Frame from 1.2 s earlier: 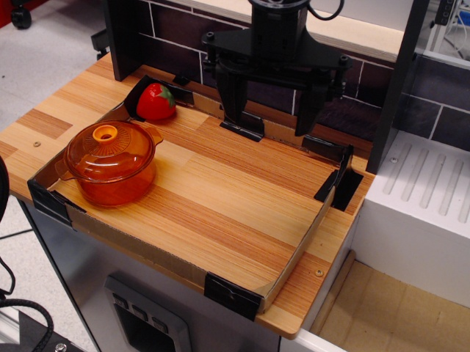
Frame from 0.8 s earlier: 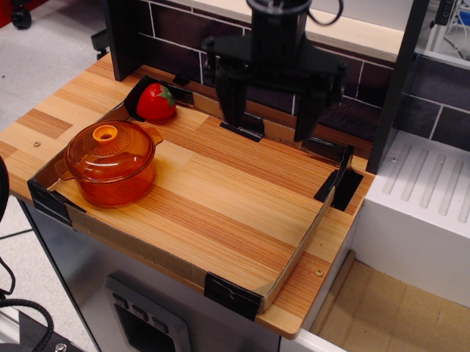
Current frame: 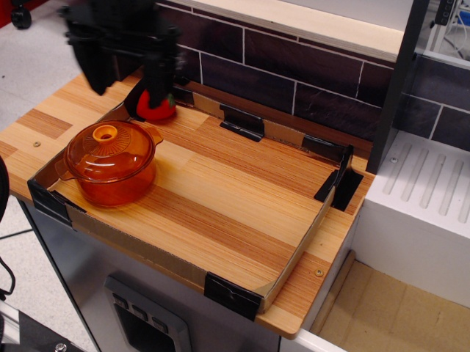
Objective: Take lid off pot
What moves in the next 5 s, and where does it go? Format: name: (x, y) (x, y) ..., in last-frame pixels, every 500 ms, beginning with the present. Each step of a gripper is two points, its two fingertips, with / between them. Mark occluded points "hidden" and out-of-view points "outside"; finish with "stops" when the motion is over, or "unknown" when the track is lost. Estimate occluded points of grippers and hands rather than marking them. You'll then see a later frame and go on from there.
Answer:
transparent orange pot lid: (110, 150) (110, 150) (110, 150) (110, 150) (111, 144) (113, 129) (169, 115) (221, 141) (252, 176) (260, 190) (260, 190)
black robot gripper: (99, 93)/(154, 107) (68, 127)/(117, 143) (65, 139)/(112, 155) (74, 139)/(119, 155) (83, 133)/(117, 145) (93, 120)/(117, 126) (147, 106)/(176, 110) (202, 131)/(231, 136) (233, 165)/(265, 172) (232, 168)/(275, 178) (211, 131)/(269, 142)

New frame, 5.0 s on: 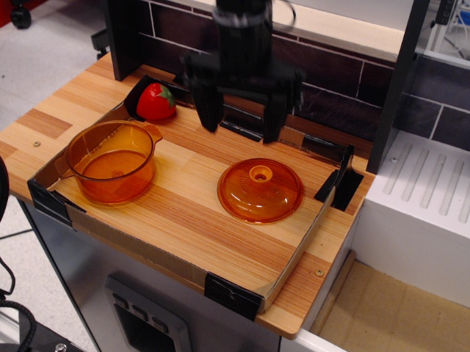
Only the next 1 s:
black robot gripper: (211, 131)/(269, 142) (199, 118)/(258, 129) (192, 111)/(251, 121)

